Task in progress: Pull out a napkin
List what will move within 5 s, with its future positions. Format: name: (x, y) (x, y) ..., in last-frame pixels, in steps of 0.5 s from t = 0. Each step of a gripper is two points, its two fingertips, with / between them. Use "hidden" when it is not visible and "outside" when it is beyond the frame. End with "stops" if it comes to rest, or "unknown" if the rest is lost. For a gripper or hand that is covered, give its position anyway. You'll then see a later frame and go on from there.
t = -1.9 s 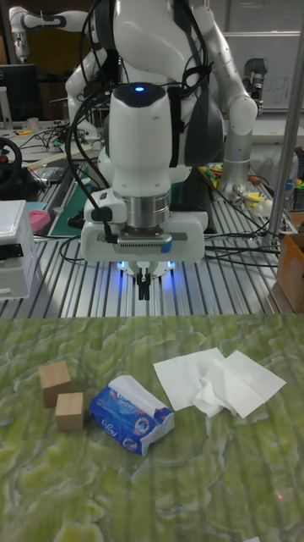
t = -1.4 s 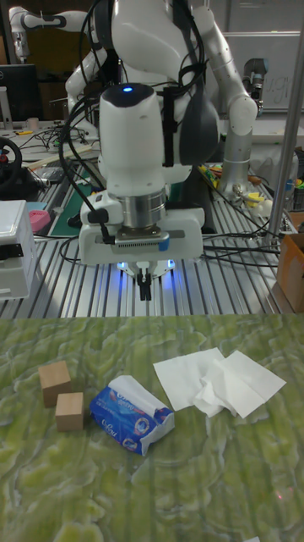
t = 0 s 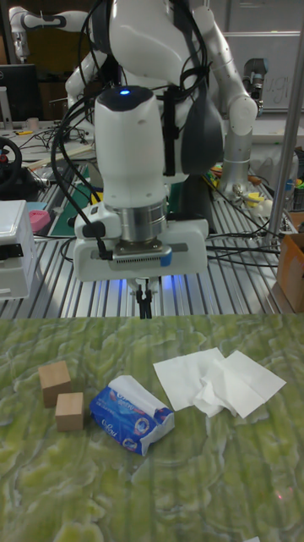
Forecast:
robot gripper: (143, 318)/(149, 318) (141, 317)/(148, 317) (140, 315)/(147, 316) (139, 314)/(145, 314) (137, 318)/(150, 320) (135, 323)/(156, 326) (133, 327)/(161, 332) (130, 332)/(166, 338) (128, 336)/(171, 344) (126, 341)/(176, 349) (125, 353)/(175, 361)

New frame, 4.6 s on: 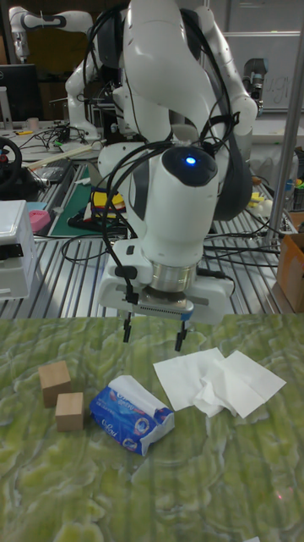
robot gripper: (125, 342)/(177, 351) (124, 356)/(175, 364) (123, 370)/(173, 377) (123, 378)/(172, 384) (122, 385)/(171, 391) (122, 390)/(170, 396) (121, 394)/(170, 399) (121, 397)/(170, 403) (121, 399)/(170, 404) stops

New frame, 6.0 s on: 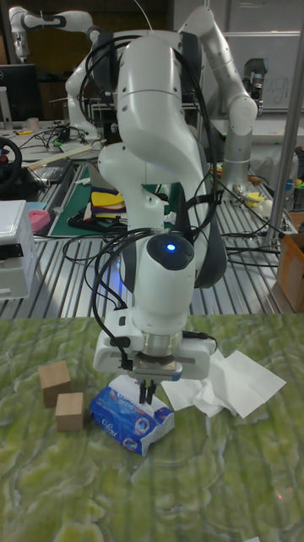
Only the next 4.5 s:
white napkin: (136, 396) (136, 394) (136, 391) (135, 382) (139, 381) (145, 382) (151, 382) (157, 383) (163, 384) (169, 385)
robot gripper: (142, 403)/(149, 403) (143, 401)/(149, 402) (143, 395)/(149, 396) (140, 374)/(146, 375) (143, 363)/(155, 365) (148, 354)/(166, 358) (152, 345)/(178, 350) (157, 336)/(190, 343) (162, 327)/(201, 336) (167, 317)/(213, 329)

